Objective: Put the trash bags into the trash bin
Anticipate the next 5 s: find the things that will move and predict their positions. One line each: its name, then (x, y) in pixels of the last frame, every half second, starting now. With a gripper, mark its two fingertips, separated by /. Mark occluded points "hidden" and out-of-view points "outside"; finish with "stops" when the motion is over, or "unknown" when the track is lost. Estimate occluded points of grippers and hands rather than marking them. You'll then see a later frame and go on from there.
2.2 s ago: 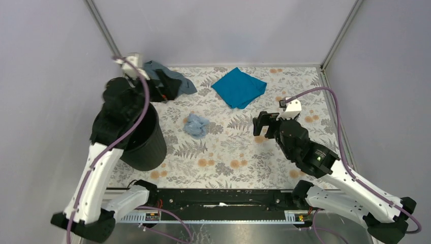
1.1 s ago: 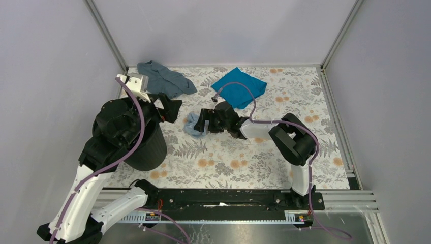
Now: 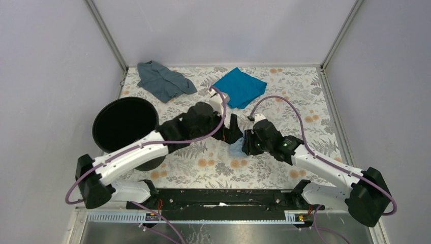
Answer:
light blue plastic bag: (238, 148) (251, 148) (253, 155) (249, 149) (244, 141) (240, 132) (246, 133) (253, 135) (255, 139) (254, 146) (260, 152)
robot's left gripper: (225, 126)/(242, 133) (224, 137)/(242, 140) (244, 140)/(259, 142) (240, 130)/(240, 130) (240, 124)/(240, 124) (240, 123)/(240, 123) (239, 122)/(239, 122) (238, 121)/(239, 122) (219, 122)/(234, 124) (233, 143)/(244, 143) (241, 147)/(249, 145)
robot's right gripper: (242, 149)/(248, 148) (252, 150)/(264, 150) (259, 148)/(271, 149) (249, 153)/(261, 151) (247, 147)/(256, 144) (244, 146)/(252, 141) (251, 144)/(255, 141) (251, 140)/(251, 140) (257, 137)/(257, 137) (252, 139)/(252, 139) (249, 141)/(249, 141)

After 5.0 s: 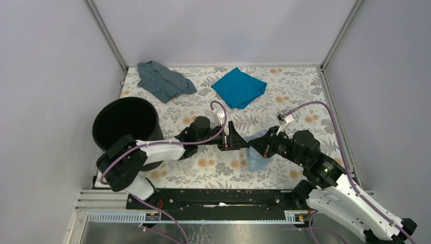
light blue plastic bag: (260, 152) (260, 148) (259, 144) (260, 143) (259, 140) (258, 139) (257, 144) (257, 147) stops
robot's left gripper: (241, 147)/(249, 145) (236, 141)/(245, 140) (245, 151)/(247, 151) (232, 138)/(232, 138) (234, 147)/(243, 153) (244, 148)/(248, 149) (246, 148)/(253, 149) (254, 152)/(256, 152) (236, 144)/(238, 144) (218, 140)/(232, 141) (226, 148)/(239, 149)
robot's right gripper: (249, 141)/(249, 141) (251, 141)/(251, 141) (251, 140)/(251, 140) (258, 136)/(258, 136) (254, 135)/(254, 135) (253, 134)/(253, 134) (254, 134)/(254, 134) (253, 133)/(253, 133) (268, 129)/(268, 129) (267, 127)/(267, 127) (260, 127)/(260, 127)

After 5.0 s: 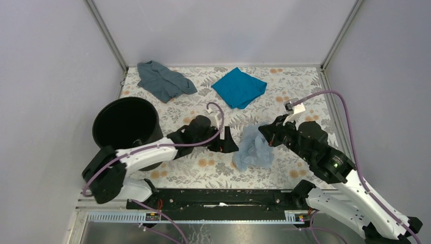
light blue plastic bag: (254, 147) (250, 137) (244, 127) (243, 128) (246, 134) (259, 138) (294, 143) (265, 139) (260, 136) stops
robot's left gripper: (225, 146)/(238, 148) (233, 143)/(234, 143) (213, 111)/(213, 111) (207, 136)/(207, 136) (208, 133)/(208, 133) (211, 129)/(222, 133) (212, 122)/(227, 127) (197, 123)/(214, 125) (216, 128)/(231, 130) (243, 135)/(258, 140) (242, 134)/(257, 140)
robot's right gripper: (260, 127)/(260, 127) (265, 127)/(265, 127) (271, 126)/(271, 126) (269, 130)/(269, 130) (287, 127)/(287, 127) (286, 124)/(286, 124) (282, 113)/(282, 113) (218, 141)/(228, 139) (258, 106)/(277, 108) (296, 110)/(310, 121) (288, 122)/(299, 131)

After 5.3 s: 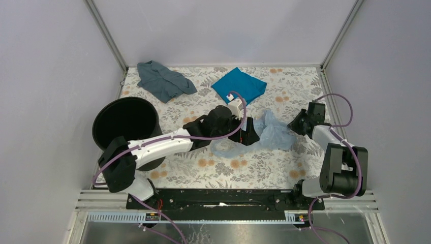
light blue plastic bag: (261, 135) (262, 133) (263, 130) (260, 130) (259, 132) (257, 134) (256, 137) (255, 137) (253, 138) (245, 145) (243, 142)
robot's left gripper: (244, 132)/(259, 138) (253, 127)/(268, 132) (256, 137)/(267, 139) (238, 133)/(251, 140) (253, 133)/(266, 140) (259, 130)/(259, 130) (262, 137)/(262, 137) (263, 140)/(263, 140) (242, 132)/(258, 141) (205, 112)/(224, 114) (195, 129)/(213, 132)
robot's right gripper: (289, 125)/(291, 127) (287, 116)/(287, 116) (268, 113)/(268, 113) (263, 116)/(263, 116) (262, 119)/(262, 119) (263, 119)/(270, 126) (264, 117)/(273, 129) (265, 119)/(271, 130) (262, 127)/(262, 127) (256, 135)/(256, 135) (256, 135)/(256, 135)

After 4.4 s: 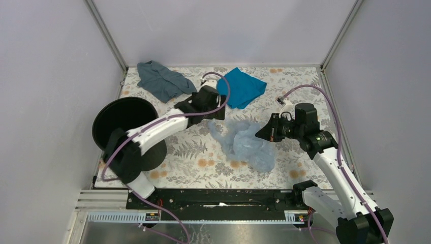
light blue plastic bag: (246, 144) (242, 148) (245, 109) (247, 70) (241, 57) (234, 79) (227, 100) (224, 41) (222, 56) (227, 78) (230, 68)
robot's left gripper: (203, 111)/(222, 113) (198, 127)/(216, 131) (196, 136)/(209, 137) (212, 91)/(212, 91) (195, 55)/(195, 55) (221, 62)/(221, 62) (198, 90)/(198, 90) (186, 42)/(186, 42) (197, 117)/(197, 117) (177, 57)/(177, 57) (201, 51)/(201, 51)
robot's right gripper: (256, 135)/(256, 135) (256, 135)/(256, 135) (256, 136)/(256, 136) (270, 102)/(270, 102) (273, 70)/(273, 70) (250, 63)/(250, 63) (244, 99)/(244, 99) (264, 33)/(264, 33) (247, 122)/(247, 122) (267, 62)/(267, 62) (248, 58)/(248, 58)

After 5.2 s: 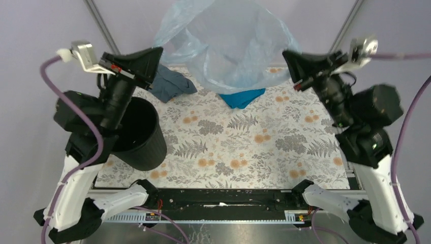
light blue plastic bag: (226, 42) (221, 60) (223, 90) (230, 120) (244, 129) (244, 134) (246, 131) (248, 129) (251, 126) (274, 117) (296, 109)
black trash bin: (129, 133) (129, 133) (129, 133) (129, 133) (129, 133) (129, 133) (129, 133) (133, 132) (139, 131) (176, 126) (206, 125)
robot's left gripper: (170, 46)/(170, 46) (203, 87)/(203, 87) (196, 116)/(196, 116) (218, 93)/(218, 93) (232, 91)/(232, 91) (237, 90)/(237, 90) (211, 87)/(233, 90) (137, 110)/(162, 105) (156, 119)/(158, 119) (219, 117)/(220, 117) (231, 125)/(245, 132)
robot's right gripper: (278, 51)/(278, 51) (247, 95)/(247, 95) (252, 123)/(252, 123) (252, 103)/(252, 103) (233, 110)/(242, 102) (223, 109)/(236, 102) (241, 104)/(241, 104) (252, 104)/(252, 104) (258, 105)/(258, 105) (293, 83)/(293, 83) (331, 65)/(331, 65)

